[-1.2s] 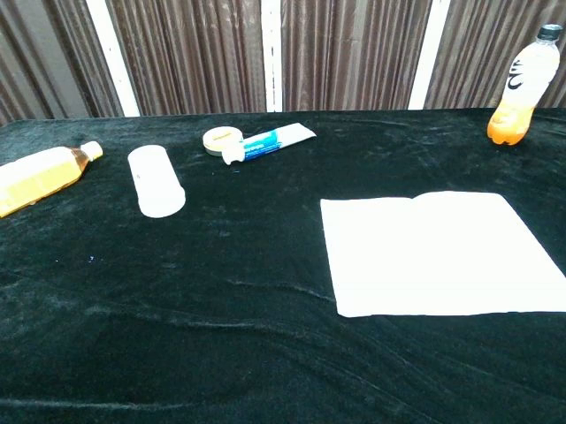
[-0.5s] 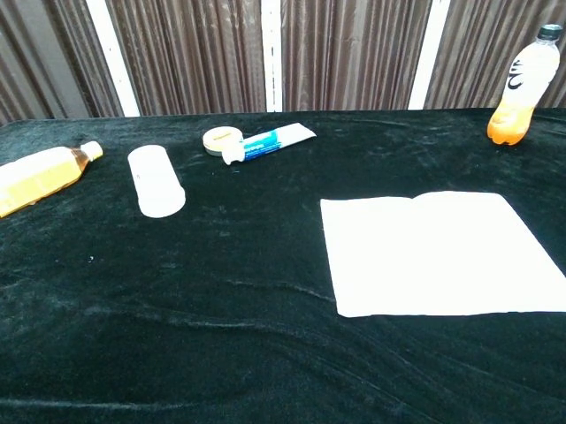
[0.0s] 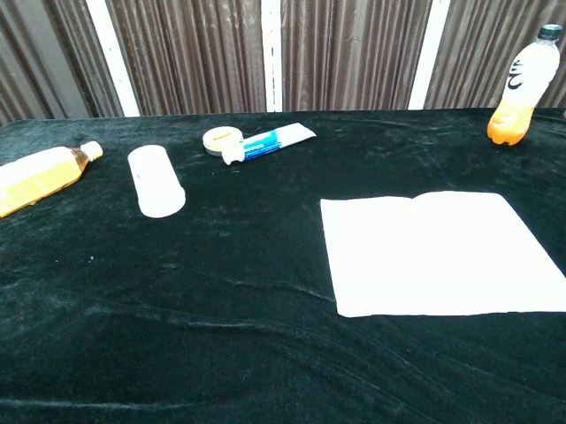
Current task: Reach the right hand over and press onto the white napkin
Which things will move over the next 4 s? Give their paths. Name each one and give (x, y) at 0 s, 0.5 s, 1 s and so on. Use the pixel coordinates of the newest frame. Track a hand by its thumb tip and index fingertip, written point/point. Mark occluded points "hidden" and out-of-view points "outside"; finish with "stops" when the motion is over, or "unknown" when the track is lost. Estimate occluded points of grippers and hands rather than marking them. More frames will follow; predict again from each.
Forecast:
white napkin: (433, 254) (433, 254) (433, 254) (433, 254) (433, 254) (433, 254) (436, 251) (445, 236) (453, 221)
right robot hand: outside (473, 272)/(436, 178) (423, 309)/(400, 212) (381, 312)/(366, 216) (371, 318)/(361, 225) (374, 319)/(369, 230) (377, 312)/(378, 227) (387, 277)/(391, 200) (399, 240)/(405, 170)

